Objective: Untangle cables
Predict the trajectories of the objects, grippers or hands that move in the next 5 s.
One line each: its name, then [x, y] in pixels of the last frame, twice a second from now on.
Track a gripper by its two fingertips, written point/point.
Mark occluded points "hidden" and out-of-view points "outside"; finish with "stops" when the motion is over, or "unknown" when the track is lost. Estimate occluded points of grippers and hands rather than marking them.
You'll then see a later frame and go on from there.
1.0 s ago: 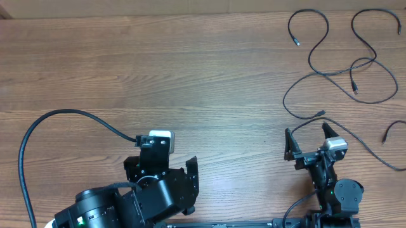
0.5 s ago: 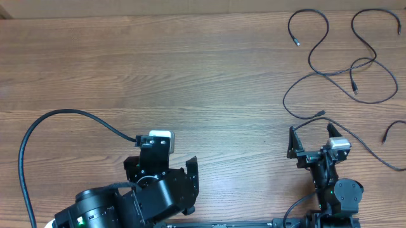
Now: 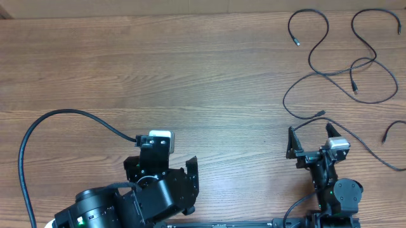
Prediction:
robot's left gripper: [154, 158]/[195, 161] [154, 158]/[195, 161] [154, 162]/[195, 165] [135, 160]/[168, 145] [124, 144]/[158, 137] [126, 136]/[160, 138] [117, 144]/[150, 144] [104, 139]/[139, 137] [98, 138]/[131, 131] [90, 134]/[125, 126] [89, 139]/[124, 131]

